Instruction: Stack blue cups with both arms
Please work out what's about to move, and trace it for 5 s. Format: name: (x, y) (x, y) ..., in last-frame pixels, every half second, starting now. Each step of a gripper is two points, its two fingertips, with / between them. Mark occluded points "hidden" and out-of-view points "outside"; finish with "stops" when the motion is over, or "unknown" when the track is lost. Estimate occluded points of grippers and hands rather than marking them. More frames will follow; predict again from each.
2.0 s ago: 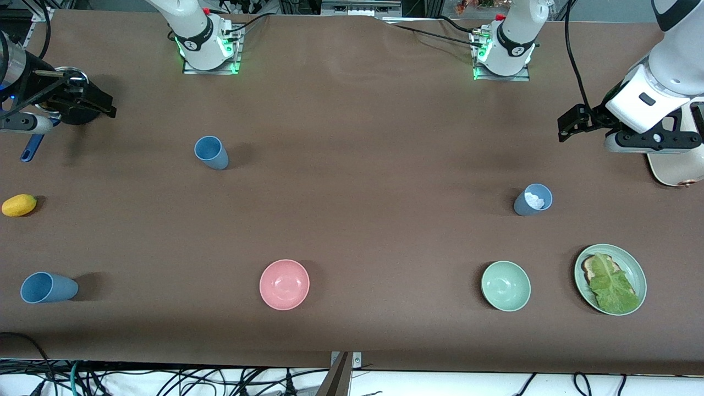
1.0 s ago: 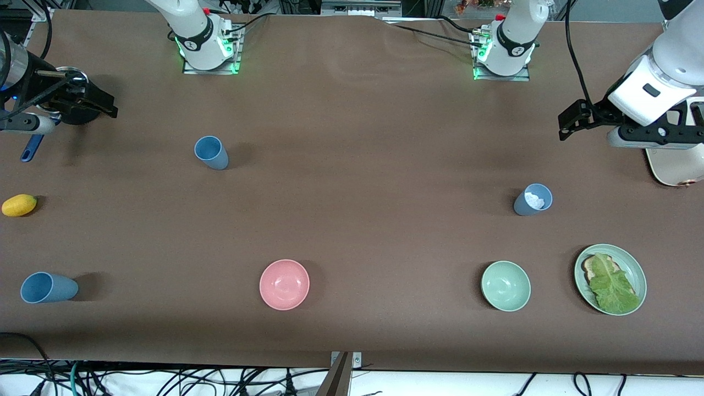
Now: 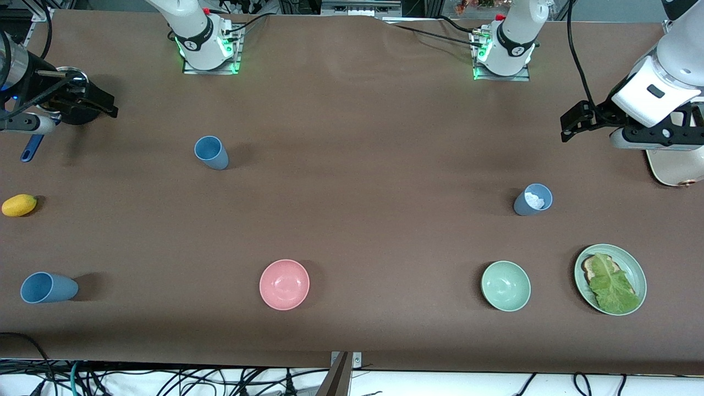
blue cup with white contents: (533, 199) (533, 199) (533, 199) (533, 199) (533, 199) (534, 198) (489, 192) (444, 185) (391, 175) (369, 175) (366, 179)
robot's left gripper: (564, 137)/(609, 139) (561, 139)/(604, 141) (579, 162)/(618, 161) (563, 197)/(596, 198) (544, 198)/(572, 201) (549, 196)/(553, 197) (546, 199)/(547, 199) (477, 190)/(477, 190) (405, 171)/(405, 171) (379, 173)/(380, 173) (371, 175)/(392, 176)
robot's right gripper: (72, 110)/(115, 114) (72, 110)/(115, 114) (73, 110)/(115, 114) (73, 110)/(115, 114) (73, 110)/(115, 114) (72, 111)/(115, 115) (72, 115)/(114, 118) (72, 116)/(114, 119) (69, 116)/(111, 120) (74, 124)/(115, 128) (85, 131)/(125, 135)

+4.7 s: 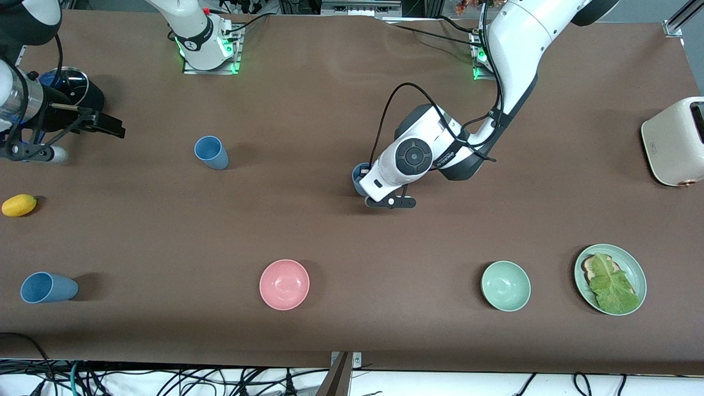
empty blue cup: (211, 152) (211, 152) (211, 152) (211, 152) (211, 152) (211, 152) (210, 152) (217, 154) (237, 156) (261, 157) (308, 155)
robot's left gripper: (375, 175)/(383, 175) (385, 176)/(417, 176) (468, 185)/(508, 180) (555, 164)/(599, 166) (552, 145)/(597, 148) (556, 147)/(600, 149) stops
robot's right gripper: (82, 129)/(122, 134) (92, 130)/(131, 133) (137, 151)/(173, 151) (161, 149)/(192, 149) (168, 151)/(197, 150) (176, 154)/(203, 154) (182, 154)/(201, 154) (192, 155)/(194, 155) (198, 154)/(199, 154) (252, 154)/(253, 154) (331, 150)/(333, 151)

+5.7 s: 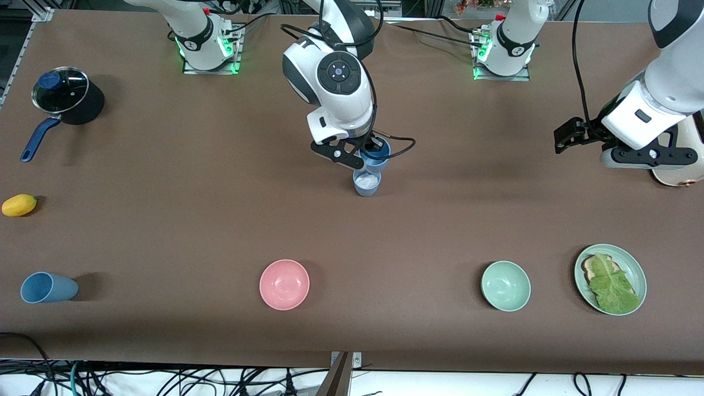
empty blue cup: (374, 153) (369, 155) (368, 156) (368, 158) (369, 162) (369, 166) (368, 168) stops
robot's right gripper: (360, 148)/(361, 149) (352, 150)/(354, 151) (353, 150)/(355, 150) (353, 152)/(354, 152) (353, 154)/(355, 155) (354, 158)/(356, 158) (347, 156)/(362, 163) (319, 155)/(352, 167) (225, 169)/(263, 180) (160, 174)/(199, 183) (116, 159)/(154, 167)

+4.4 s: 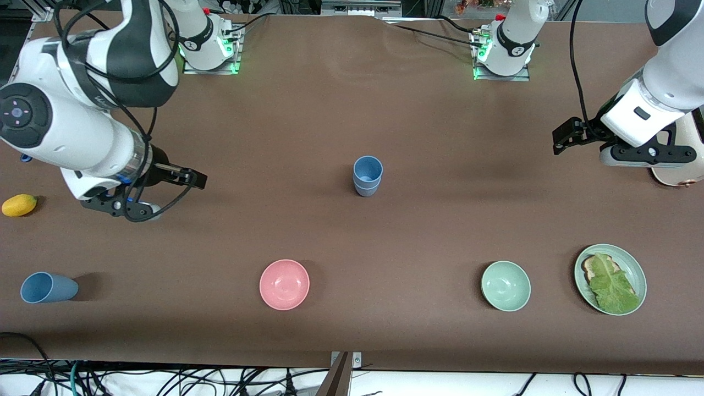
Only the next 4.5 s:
robot's right gripper: (163, 176)/(201, 184) (126, 164)/(164, 173) (82, 125)/(120, 131) (77, 122)/(118, 127) (70, 122)/(112, 126) stops

